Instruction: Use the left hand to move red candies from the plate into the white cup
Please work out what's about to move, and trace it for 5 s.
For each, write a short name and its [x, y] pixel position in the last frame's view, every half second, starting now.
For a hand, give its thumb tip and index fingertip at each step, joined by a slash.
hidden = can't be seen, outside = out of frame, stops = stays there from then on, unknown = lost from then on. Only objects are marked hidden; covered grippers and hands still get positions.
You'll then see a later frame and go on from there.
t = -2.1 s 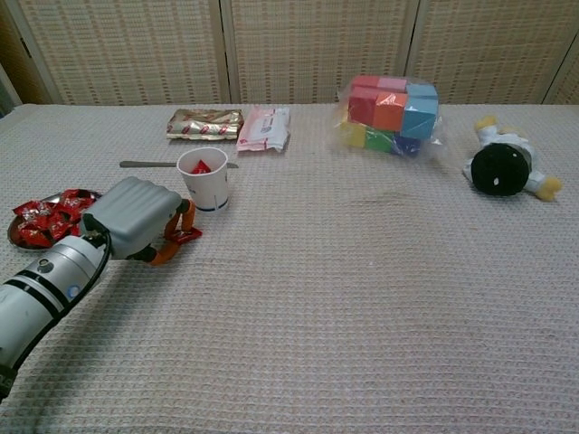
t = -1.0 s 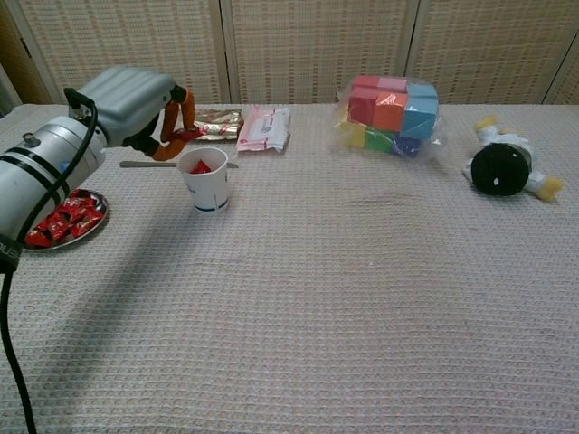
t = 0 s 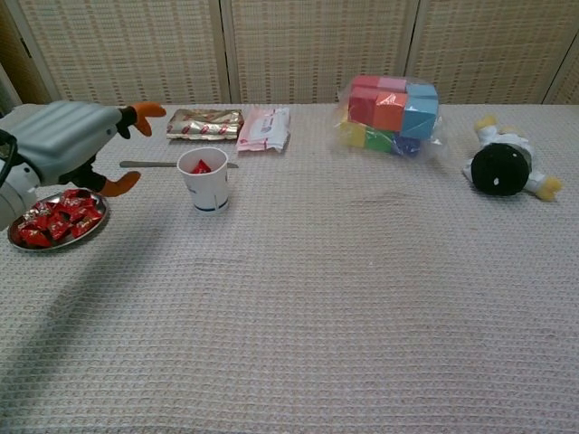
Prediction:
red wrapped candy: [59, 225] [59, 225] [59, 225] [54, 231] [53, 228] [68, 208] [121, 158] [187, 136] [206, 165] stops
red wrapped candy: [71, 206] [71, 206] [70, 207] [65, 210] [59, 213] stops
five-fingered robot hand with orange fingertips: [138, 175]/[165, 113] [47, 238]/[76, 182] [48, 238]/[69, 209] [43, 236]/[54, 223] [45, 232]/[49, 221] [61, 211]/[63, 202] [115, 159]/[116, 151] [181, 134]/[183, 126] [186, 155]/[199, 136] [141, 171]/[166, 137] [72, 211]/[96, 183]

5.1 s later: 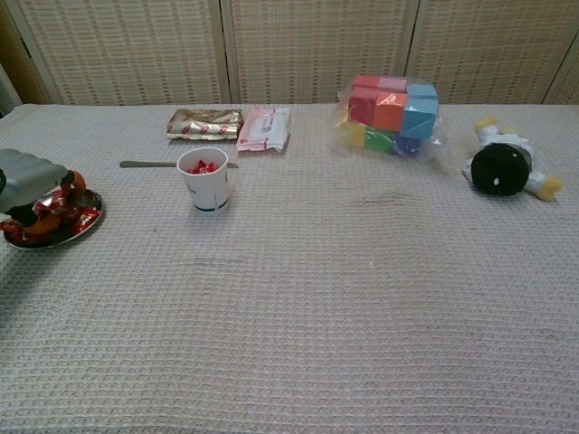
red wrapped candy: [55, 214] [57, 217] [60, 217] [71, 193] [122, 154] [194, 133] [203, 157] [204, 168] stops
five-fingered robot hand with orange fingertips: [58, 219]/[81, 193] [52, 224]/[70, 210] [57, 223]/[69, 212] [68, 200]/[79, 189] [121, 163]/[131, 152] [191, 143]/[202, 129] [190, 160]/[210, 136] [137, 170]/[166, 128] [41, 224]/[61, 174] outside outside

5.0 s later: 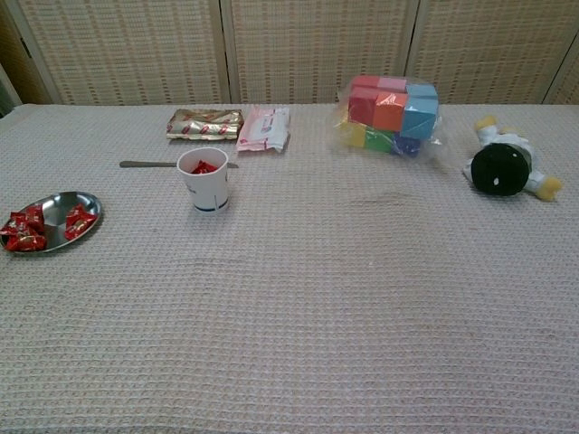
red wrapped candy: hidden hidden hidden [89, 165] [191, 138] [198, 158] [194, 162] stops
red wrapped candy: [26, 242] [26, 242] [26, 242] [26, 242] [26, 242] hidden [26, 242] [27, 241] [30, 238] [34, 236] [44, 227]
five-fingered robot hand with orange fingertips: outside outside outside [92, 174]/[96, 158] [192, 144]/[199, 131] [186, 157]/[201, 140] [119, 182]/[144, 150] [23, 237]/[55, 195] [21, 239]/[44, 213] [22, 239]/[34, 222] [33, 230]/[38, 218]

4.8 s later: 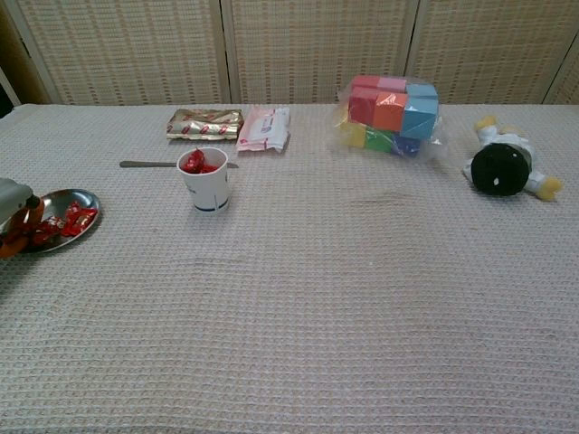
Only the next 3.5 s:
red wrapped candy: [38, 235] [65, 201] [139, 135] [210, 147] [215, 159] stops
five-fingered robot hand with orange fingertips: [26, 240]/[32, 225] [55, 203]/[60, 193] [132, 135]/[136, 126] [204, 146]/[209, 136] [207, 157]/[215, 145] [207, 157]/[223, 139] [214, 147]/[230, 128] [206, 131]/[231, 94]

